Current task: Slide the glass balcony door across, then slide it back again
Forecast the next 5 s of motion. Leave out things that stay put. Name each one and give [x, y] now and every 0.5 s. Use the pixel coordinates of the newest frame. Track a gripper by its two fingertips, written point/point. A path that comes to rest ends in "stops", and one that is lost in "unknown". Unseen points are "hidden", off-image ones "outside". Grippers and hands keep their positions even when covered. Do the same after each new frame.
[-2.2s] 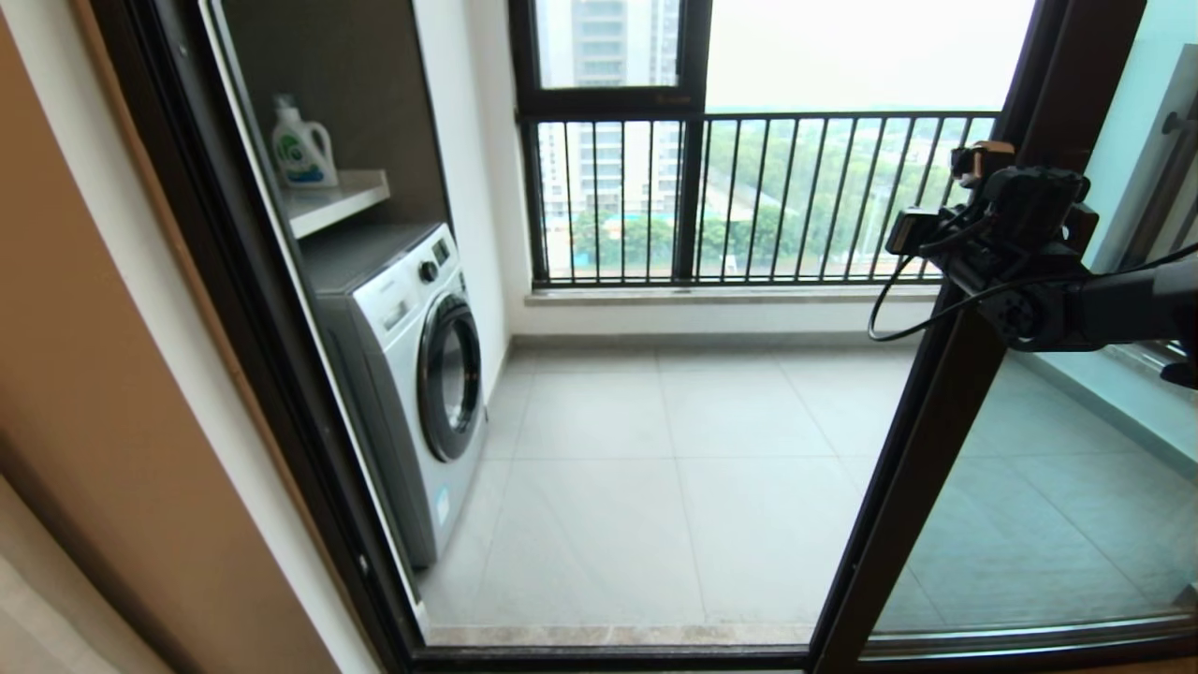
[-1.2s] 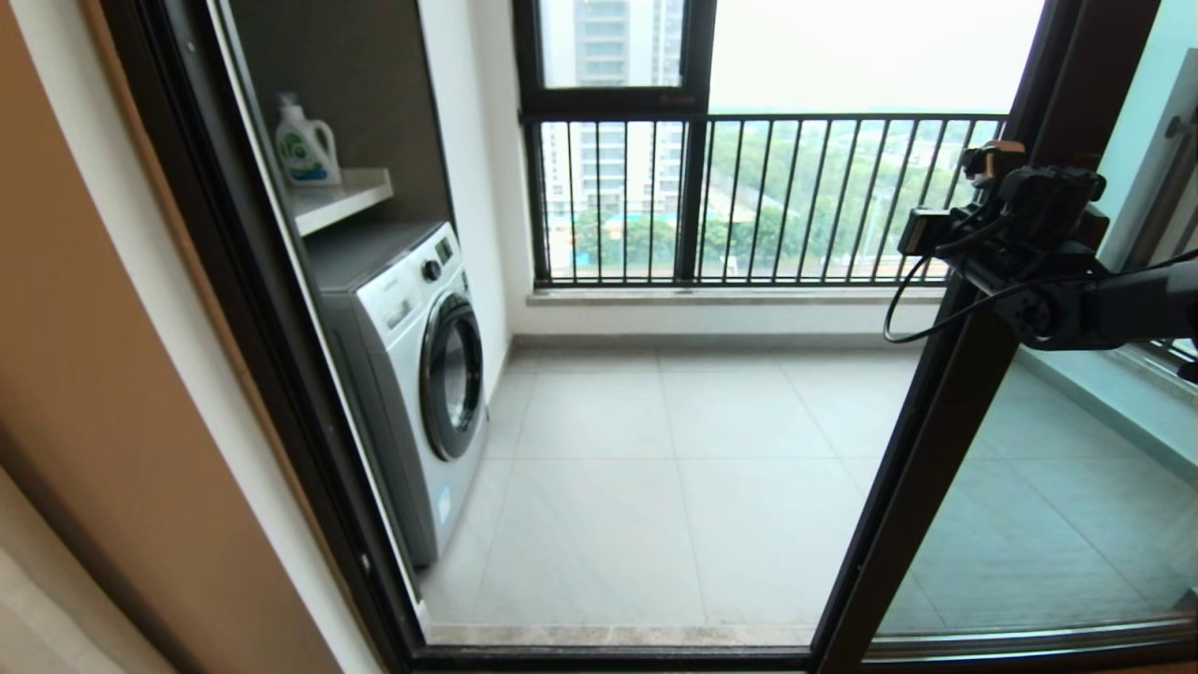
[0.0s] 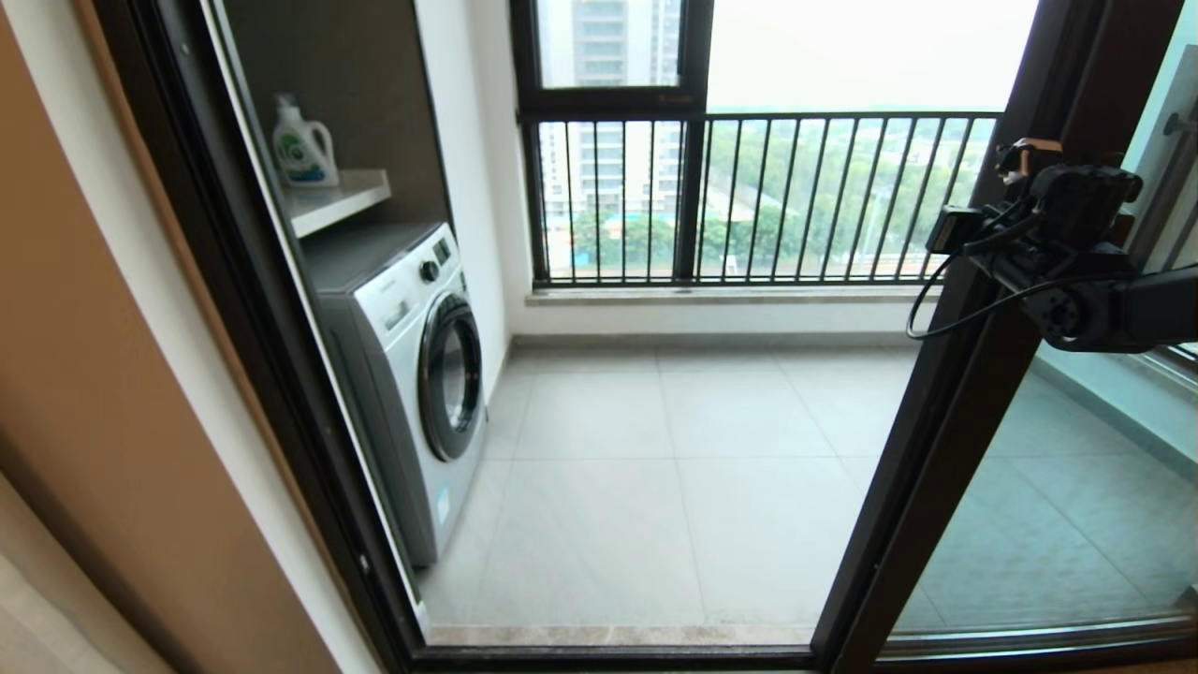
right gripper: [1007, 225]/[1013, 217] [996, 218]/[1002, 211] [1031, 209]/[1036, 201] [1103, 200]/[1110, 193] outside outside outside [1179, 247]/[1187, 240] [1161, 249]/[1168, 241] [1134, 253]/[1140, 243] [1116, 253]/[1122, 243]

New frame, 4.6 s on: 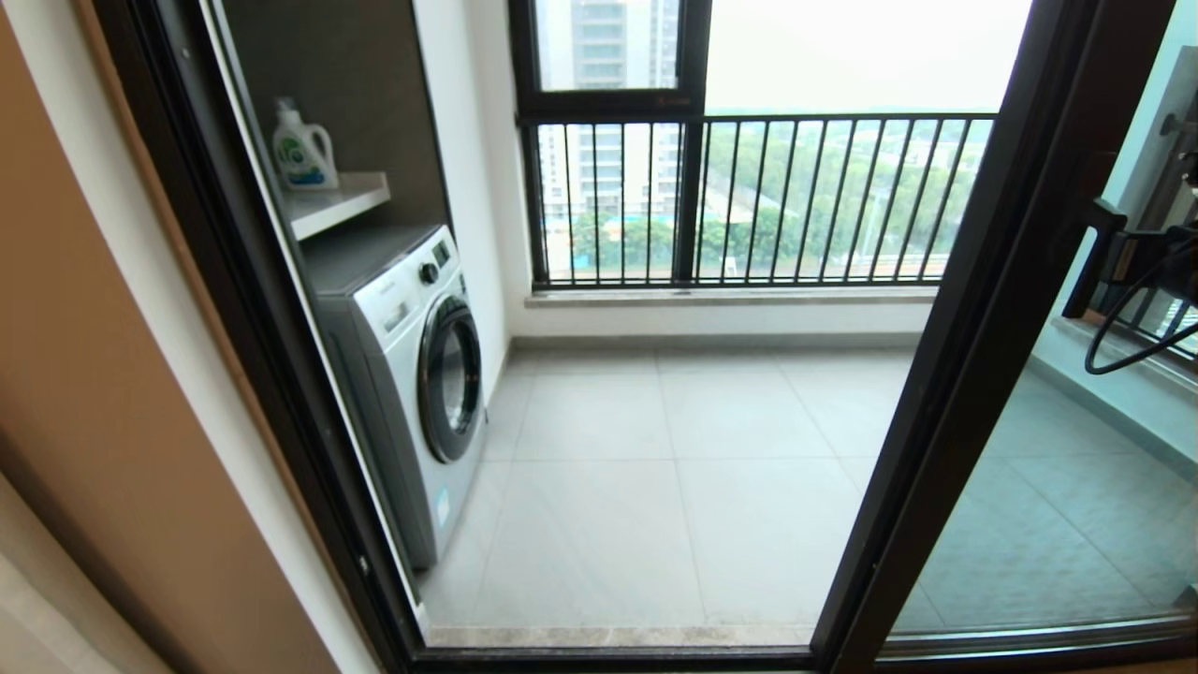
dark-framed sliding glass door: [1078, 403] [1076, 401] [1067, 393] [1054, 384] [1034, 374] [1002, 361] [968, 348] [940, 337] [920, 331] [914, 329] [910, 328]
right gripper: [1129, 253]/[1134, 243] [1113, 253]/[1119, 243] [1089, 253]/[1095, 243] [1059, 250]/[1064, 241] [1009, 246]/[1015, 237] [932, 248]/[937, 239] [848, 256]/[854, 247] [773, 260]/[779, 250] [756, 263]/[762, 254] [825, 256]/[832, 247] [929, 254]/[938, 244]

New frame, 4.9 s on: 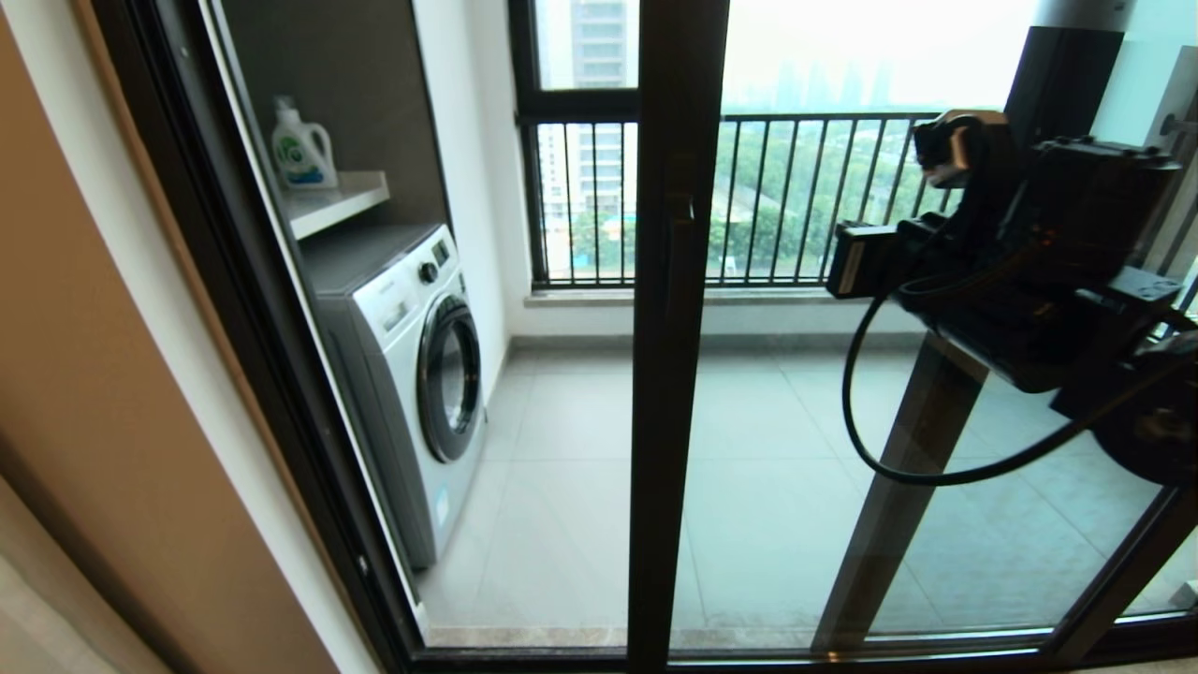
left gripper: outside outside outside outside outside outside [51, 565]/[62, 577] [140, 487]/[152, 497] [289, 357]/[301, 365] [438, 226]/[451, 232] [542, 213]/[555, 218]
right gripper: [876, 251]/[884, 241] [1061, 262]/[1073, 251] outside outside outside outside outside outside outside outside outside

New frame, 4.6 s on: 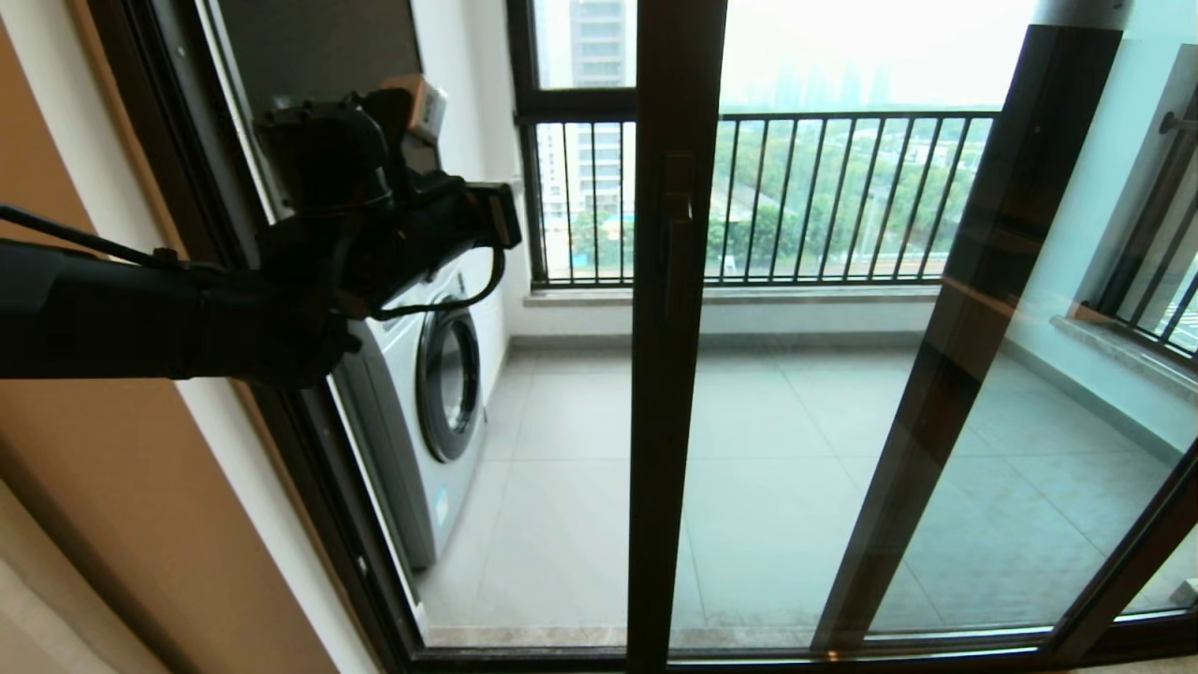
dark-framed sliding glass door: [910, 328] [910, 328] [910, 328] [910, 328] [910, 328] [910, 328] [910, 328] [908, 328] [905, 327] [896, 324] [879, 321]
left gripper: [468, 200]/[481, 206] [560, 216]/[574, 221] [653, 232]/[666, 236] [700, 264]/[713, 268] [707, 273]/[720, 275] [709, 273]/[722, 275] [701, 271]/[712, 273] [689, 269]/[700, 271] [682, 268]/[693, 269] [660, 266]/[671, 268] [624, 262]/[636, 264]

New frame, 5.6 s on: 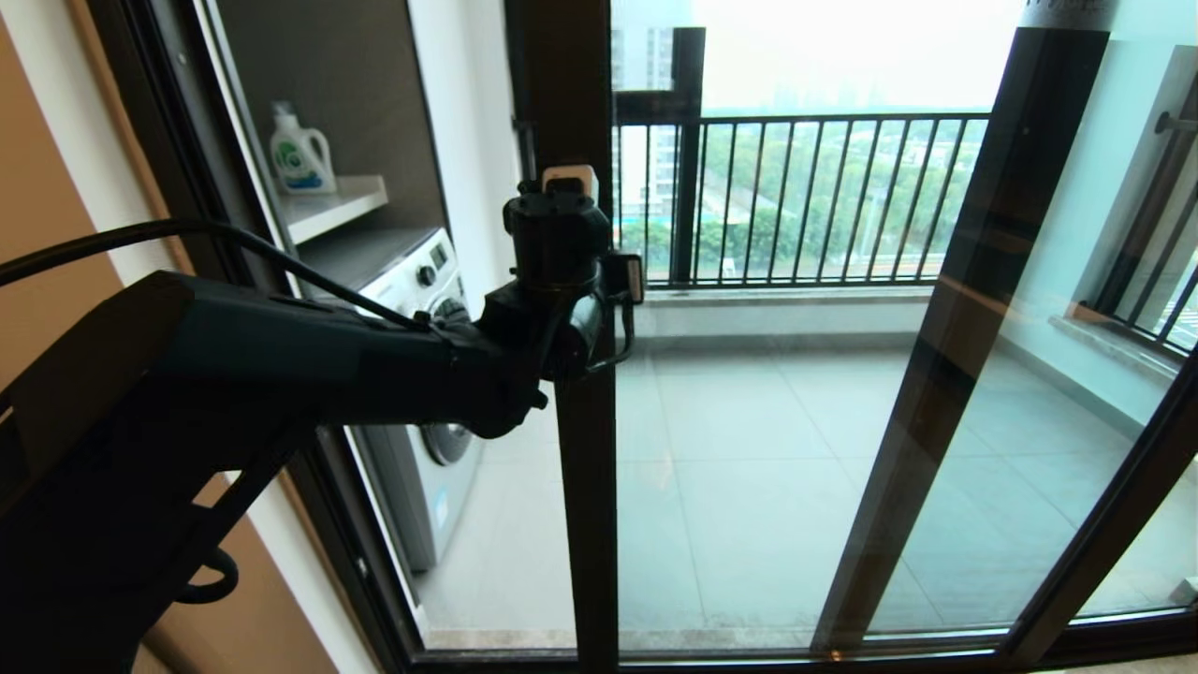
dark-framed sliding glass door: [855, 316] [828, 313] [801, 309] [780, 306] [771, 305] [771, 305] [768, 305] [758, 305] [726, 301] [693, 299] [676, 298]
left gripper: [578, 257]/[590, 258] [529, 257]/[540, 259] [479, 258]/[490, 260] [416, 256]/[428, 258] [381, 242]/[392, 246] [401, 235]/[412, 239] [403, 244]/[415, 248] [394, 251]/[405, 255] [344, 253]/[356, 257] [311, 257]/[322, 261] [288, 262]/[299, 266]

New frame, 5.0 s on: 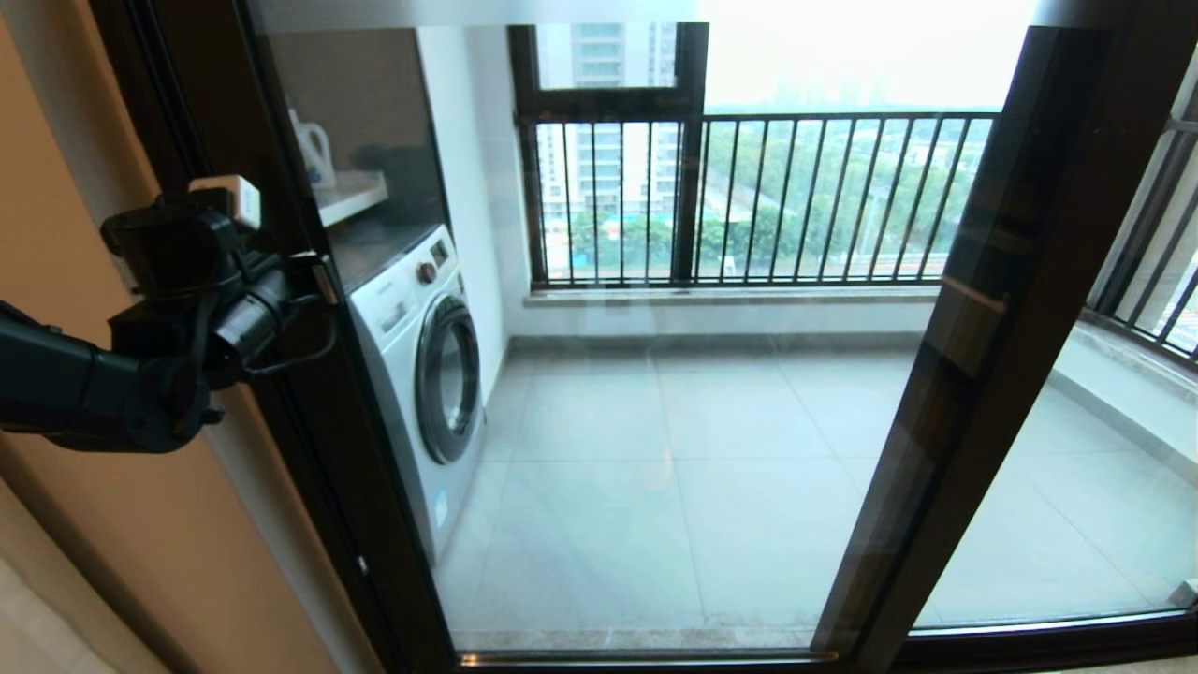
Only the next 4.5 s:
dark-framed sliding glass door: [676, 298] [672, 298] [660, 298] [646, 298] stops
left gripper: [288, 262]/[299, 266] [263, 265]/[274, 268] [242, 266]/[253, 270] [228, 266]/[239, 270] [223, 268]/[234, 272] [220, 270]/[231, 274] [206, 272]/[217, 276] [167, 293]/[178, 298] [173, 300]/[183, 305] [198, 305]/[208, 310]

